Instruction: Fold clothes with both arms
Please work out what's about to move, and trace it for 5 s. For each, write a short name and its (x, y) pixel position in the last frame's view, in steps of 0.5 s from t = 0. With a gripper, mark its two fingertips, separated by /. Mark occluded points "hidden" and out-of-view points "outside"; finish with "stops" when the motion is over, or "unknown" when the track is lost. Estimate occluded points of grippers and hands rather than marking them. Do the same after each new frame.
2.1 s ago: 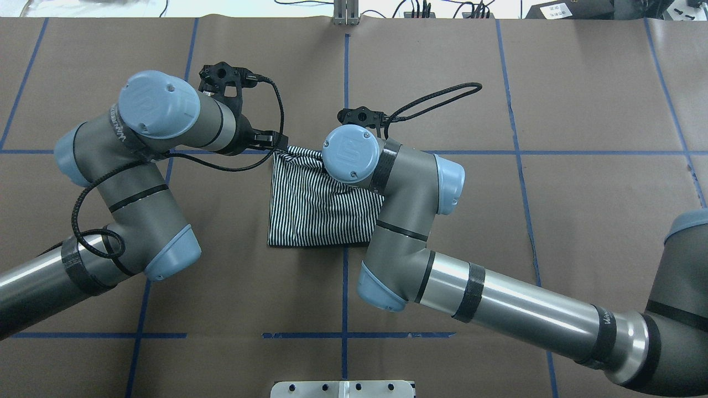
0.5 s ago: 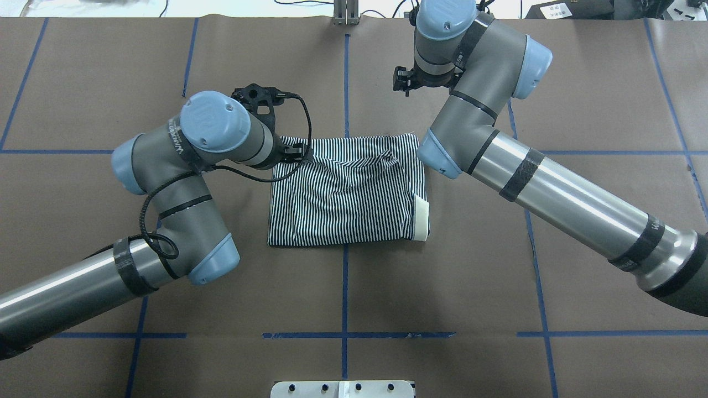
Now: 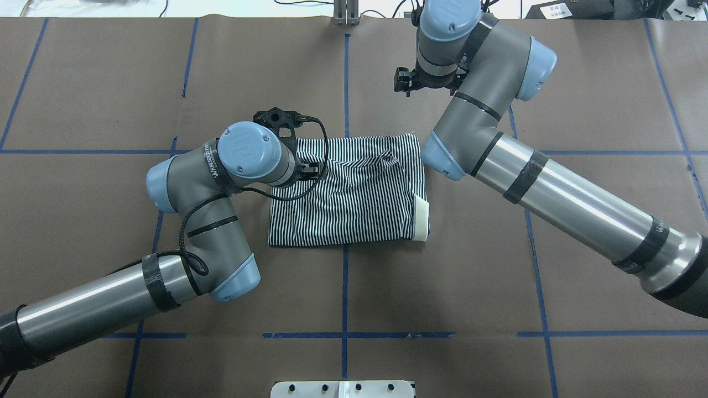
robot's left gripper: (276, 176)/(315, 176) (271, 162)/(309, 162) (254, 125)/(291, 126) (230, 94)/(266, 100) (220, 90)/(256, 97) (221, 90)/(257, 97) (222, 90)/(259, 97) (223, 90)/(259, 97) (223, 91)/(259, 97) (222, 91)/(259, 98) (227, 98)/(263, 103)
robot's right gripper: (409, 94)/(449, 92) (410, 94)/(449, 93) (404, 96)/(444, 94) (371, 120)/(410, 125) (369, 143)/(386, 148) (381, 150)/(394, 155) (379, 158)/(395, 163) (379, 158)/(397, 164) (376, 150)/(394, 158) (378, 151)/(391, 158) (394, 146)/(395, 146)

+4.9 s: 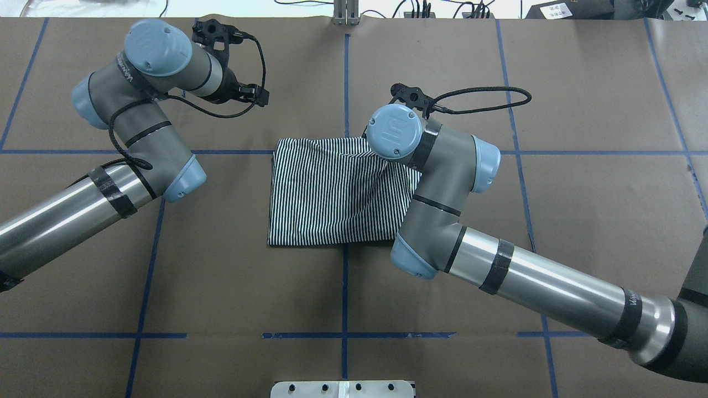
robot's left gripper: (226, 97)/(262, 102) (231, 100)/(268, 105) (221, 109)/(259, 115) (149, 104)/(194, 120) (23, 102)/(73, 122) outside outside outside outside outside outside
robot's right gripper: (391, 148)/(392, 148) (400, 141)/(403, 142) (400, 118)/(432, 125) (534, 102)/(580, 96) outside outside outside outside stops

